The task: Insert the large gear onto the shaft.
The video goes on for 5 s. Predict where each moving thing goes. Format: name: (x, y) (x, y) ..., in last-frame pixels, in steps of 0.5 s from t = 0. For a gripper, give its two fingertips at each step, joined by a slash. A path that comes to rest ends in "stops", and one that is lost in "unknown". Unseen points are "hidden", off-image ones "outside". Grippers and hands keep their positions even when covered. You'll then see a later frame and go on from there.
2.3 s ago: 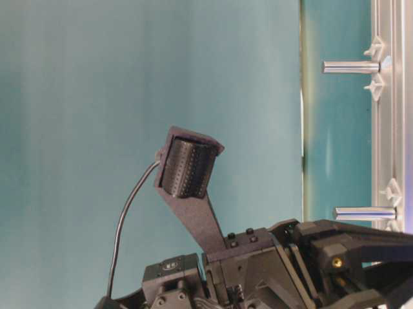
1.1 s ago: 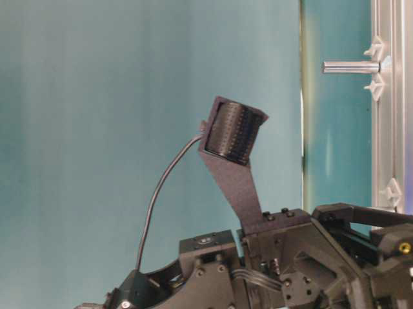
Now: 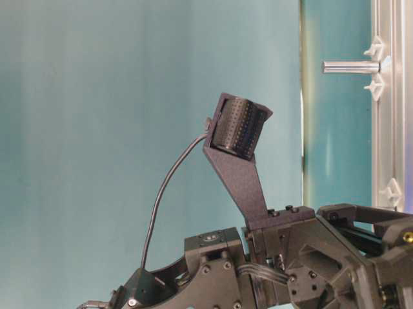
large blue gear: hidden hidden hidden hidden (408, 216) (377, 188) (307, 152) (259, 117) (262, 76) (284, 71) (306, 65)
black robot gripper: outside outside outside outside outside (380, 189)/(353, 187) (297, 153)/(281, 154) (252, 118)/(238, 119) (256, 74)/(243, 77) (279, 67)/(264, 72) (302, 61)/(286, 67)

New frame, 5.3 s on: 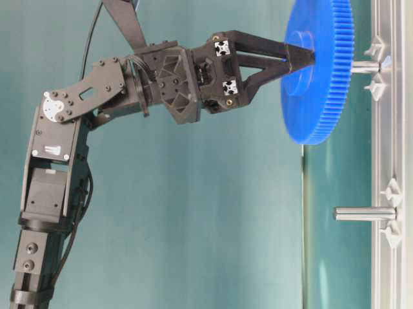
large blue gear: (318, 62) (318, 63) (328, 57) (325, 65) (327, 68) (327, 68) (336, 67) (351, 67) (366, 67) stops
black robot gripper: (314, 57)/(297, 64) (314, 55)/(297, 64) (325, 47)/(304, 59) (321, 55)/(302, 66) (323, 60)/(304, 70) (323, 59)/(304, 70) (321, 60)/(302, 71) (319, 61)/(298, 74) (317, 63)/(295, 76) (312, 60)/(291, 75) (308, 57)/(287, 72)

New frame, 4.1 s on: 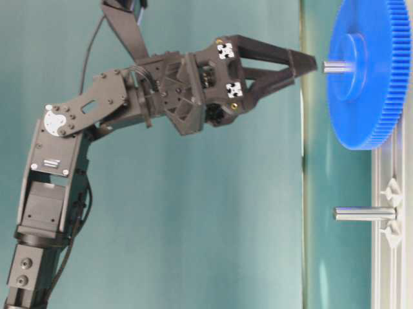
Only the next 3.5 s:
black robot gripper: (316, 63)/(294, 77) (312, 60)/(290, 74) (307, 57)/(286, 72) (300, 53)/(279, 69) (288, 49)/(269, 66) (279, 46)/(261, 64) stops

